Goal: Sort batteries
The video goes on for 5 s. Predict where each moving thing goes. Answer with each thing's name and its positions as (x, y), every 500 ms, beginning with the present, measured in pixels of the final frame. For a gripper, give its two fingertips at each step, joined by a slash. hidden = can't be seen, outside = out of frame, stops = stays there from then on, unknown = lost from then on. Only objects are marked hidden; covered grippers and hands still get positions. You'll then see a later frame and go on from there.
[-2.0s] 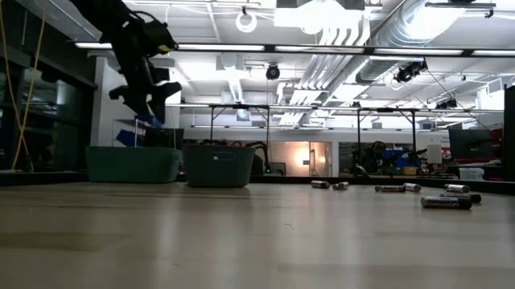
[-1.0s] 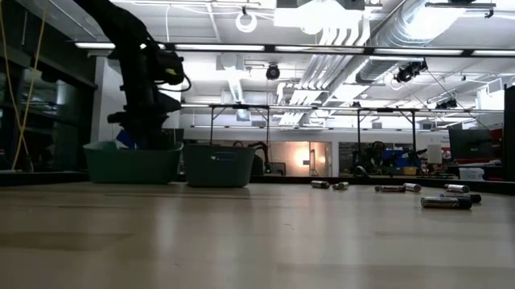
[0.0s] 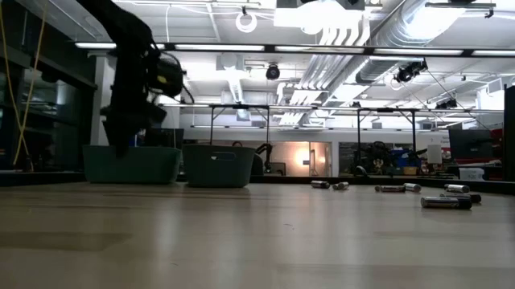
green plastic basket: (131, 165) (161, 119) (192, 74) (219, 76) (232, 78) (192, 78) (101, 124) (104, 143) (107, 153) (111, 157) (114, 162)
robot's left gripper: (116, 154)/(120, 157) (115, 140)/(115, 140) (199, 59)/(200, 59) (257, 36)/(257, 36) (231, 53)/(231, 53) (204, 65)/(204, 65) (126, 112)/(126, 112) (139, 127)/(141, 127) (141, 125)/(151, 123) (170, 111)/(177, 110) (182, 150)/(188, 150)
robot's right gripper: outside/(301, 1) outside/(301, 1) outside/(301, 0) outside outside outside outside outside outside (257, 4)/(266, 22) (260, 5)/(266, 23)

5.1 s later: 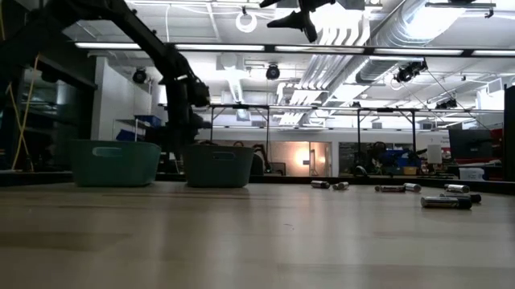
dark gray plastic basket: (218, 166) (220, 166) (231, 166) stops
silver and black battery: (320, 185) (320, 185) (320, 185) (320, 185) (320, 185) (320, 185) (320, 185) (320, 185) (320, 185) (321, 185) (280, 135)
robot's left gripper: (180, 157)/(187, 157) (182, 175)/(187, 176) (178, 178)/(182, 179) (184, 169)/(187, 170) (180, 178)/(182, 178) (178, 181)/(179, 181) (198, 140)/(199, 139) (233, 134)/(234, 131) (217, 73)/(221, 65) (198, 19)/(203, 7) outside
robot's right gripper: (261, 7)/(267, 24) (270, 21)/(277, 37) (273, 26)/(281, 41) (273, 27)/(281, 41) (273, 27)/(281, 41) (273, 27)/(281, 41) (275, 24)/(282, 38) (297, 43)/(306, 57) (312, 136)/(325, 139) (316, 189)/(326, 187) (305, 156)/(307, 157)

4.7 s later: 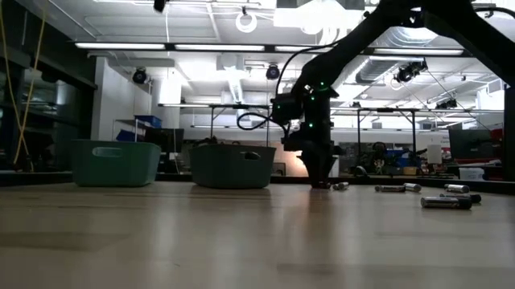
green plastic basket: (115, 163) (115, 163) (115, 163) (115, 163) (116, 163) (117, 163) (117, 163) (134, 164) (214, 164) (234, 165) (241, 165)
dark gray plastic basket: (233, 166) (233, 166) (233, 166) (233, 166) (233, 166) (233, 166) (233, 166) (233, 166) (284, 167) (303, 168) (309, 168)
silver and black battery: (321, 185) (253, 102) (194, 86) (145, 96) hidden hidden hidden hidden hidden hidden hidden
silver and black battery: (343, 185) (343, 185) (343, 185) (343, 185) (343, 185) (343, 185) (343, 185) (343, 185) (343, 185) (360, 186) (373, 187)
slim battery: (337, 187) (337, 187) (337, 187) (337, 187) (337, 187) (337, 187) (337, 187) (337, 187) (337, 187) (353, 187) (367, 188)
robot's left gripper: outside outside outside outside outside (170, 16)/(176, 6) (132, 144)/(133, 144) (170, 177)/(170, 177) (241, 173)/(241, 173) (256, 160)/(256, 160) (233, 95)/(233, 95)
robot's right gripper: (318, 194)/(322, 194) (261, 108)/(262, 109) (186, 77)/(186, 79) (142, 81)/(143, 83) (138, 98)/(144, 116) (216, 91)/(223, 101) (284, 66)/(284, 67) (325, 21)/(325, 21) outside (390, 90)/(390, 90) (410, 171)/(419, 172)

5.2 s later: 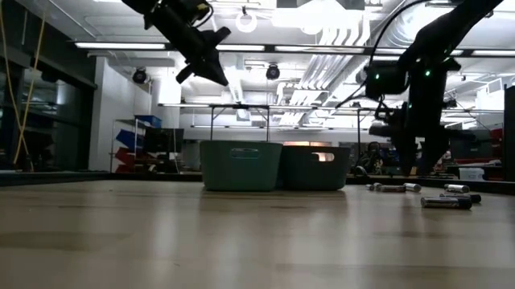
silver and black battery: (412, 187) (414, 187) (290, 84) hidden hidden hidden hidden hidden hidden hidden hidden
silver and black battery: (390, 189) (390, 189) (391, 189) (391, 189) (391, 189) (391, 183) (389, 153) (388, 123) (278, 99) hidden hidden
slim battery: (373, 188) (375, 188) (375, 188) (375, 188) (375, 188) (376, 188) (379, 188) stops
robot's left gripper: (227, 84)/(227, 84) (223, 68)/(223, 68) (201, 44)/(201, 44) (200, 51)/(200, 51) stops
robot's right gripper: (407, 177)/(422, 178) (411, 190)/(413, 190) (287, 85)/(288, 86) (262, 81)/(270, 90) (394, 126)/(408, 129) (406, 174)/(408, 174) (403, 196)/(401, 195) (405, 156)/(405, 157) (278, 98)/(279, 101) (313, 103)/(317, 109) (437, 166)/(453, 166)

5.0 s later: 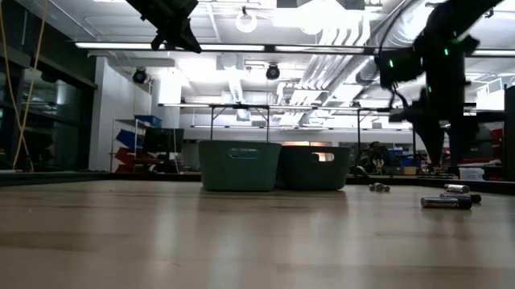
silver and black battery: (456, 189) (454, 189) (362, 114) (269, 108) hidden hidden hidden hidden hidden hidden hidden
silver and black battery: (460, 198) (460, 198) (460, 198) (460, 198) (460, 198) (460, 198) (459, 198) (315, 106) (262, 104) hidden hidden
robot's right gripper: (437, 166)/(453, 166) (449, 197)/(466, 195) (366, 139)/(368, 140) (263, 113)/(266, 117) (283, 108)/(291, 116) (435, 157)/(432, 163) (478, 209)/(470, 208) (290, 98)/(290, 98) (271, 102)/(274, 107) (417, 130)/(406, 141) (461, 208)/(440, 206)

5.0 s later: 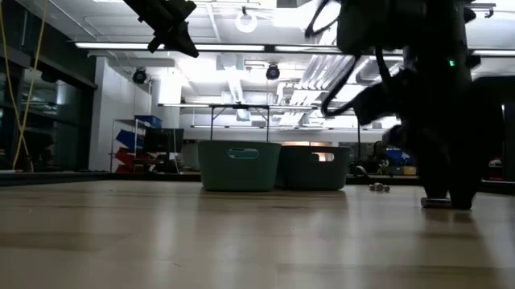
silver and black battery: (446, 203) (356, 155) (267, 108) hidden hidden hidden hidden hidden hidden hidden hidden
silver and black battery: (378, 187) (378, 187) (378, 187) (378, 187) (374, 187) (365, 186) (367, 186) (369, 186) stops
slim battery: (383, 189) (383, 189) (383, 189) (383, 189) (387, 189) (395, 189) (405, 189) (407, 190) (410, 190) (413, 190) (326, 124)
robot's right gripper: (461, 208)/(440, 206) (372, 162)/(371, 162) (259, 114)/(260, 117) (357, 138)/(364, 138) (385, 177)/(402, 181) (382, 188)/(399, 191) (396, 179)/(410, 180) (419, 177)/(418, 177) (410, 185)/(401, 183) (413, 197)/(412, 196) (311, 111)/(311, 112)

